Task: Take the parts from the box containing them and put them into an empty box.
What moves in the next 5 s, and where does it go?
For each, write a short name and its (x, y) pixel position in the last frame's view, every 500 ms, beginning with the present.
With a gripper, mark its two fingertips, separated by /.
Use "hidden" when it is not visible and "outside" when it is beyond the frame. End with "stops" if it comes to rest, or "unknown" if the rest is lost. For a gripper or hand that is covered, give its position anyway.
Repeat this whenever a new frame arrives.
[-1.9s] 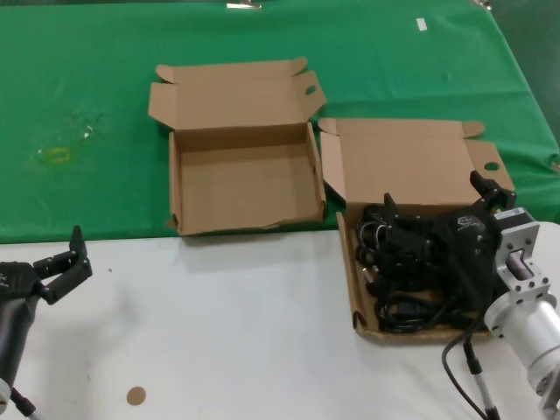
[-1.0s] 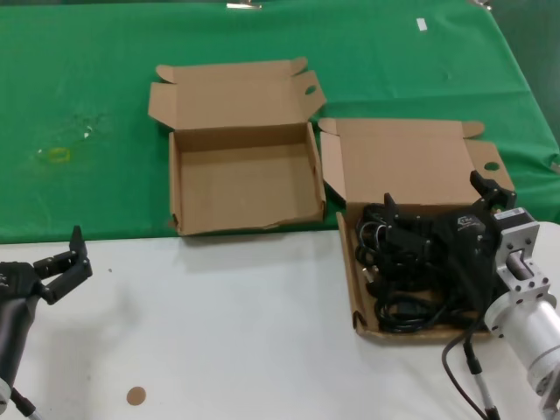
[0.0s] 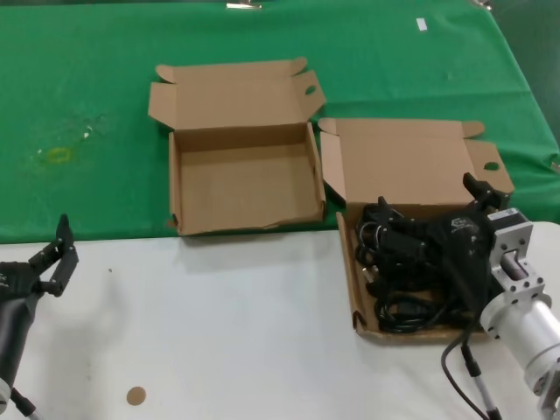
bundled black power cord: (429, 243) (429, 243) (429, 243) (429, 243) (429, 243) (429, 244) (429, 244) (419, 234) (366, 195) (322, 170) (291, 163)
robot's left gripper: outside/(67, 222) (15, 220)/(51, 218) (28, 218)/(40, 217) stops
robot's right gripper: (385, 201)/(467, 178) (392, 178)/(470, 136) (425, 231)/(463, 151) (481, 278)/(475, 189) (447, 279)/(433, 199) (434, 280)/(420, 219) (427, 268)/(420, 238) (431, 250)/(427, 235) (386, 195)/(384, 184) (293, 169)/(291, 159) (238, 155)/(236, 144)

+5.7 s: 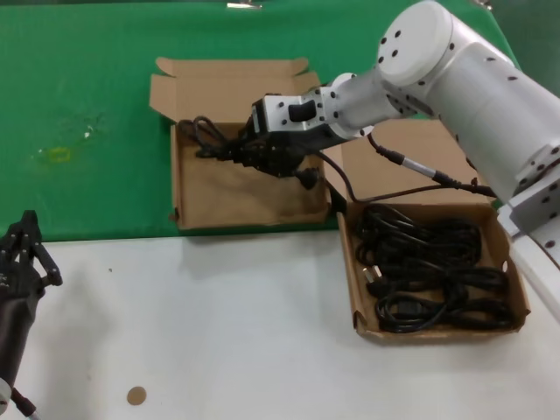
bundled black power cord: (248, 153) (239, 171) stops
robot's left gripper: (31, 217)/(37, 217) (31, 217)/(37, 217) (30, 217)/(37, 217) (26, 218)/(41, 217) (12, 221)/(53, 218) outside/(71, 223) outside/(77, 227) stops
robot's right gripper: (241, 157)/(239, 145) (236, 154)/(231, 127) (240, 160)/(231, 102) (227, 176)/(228, 102) (223, 186)/(249, 112) (249, 188)/(298, 126) (301, 191)/(367, 146) (370, 198)/(450, 171) (391, 199)/(474, 178) stops

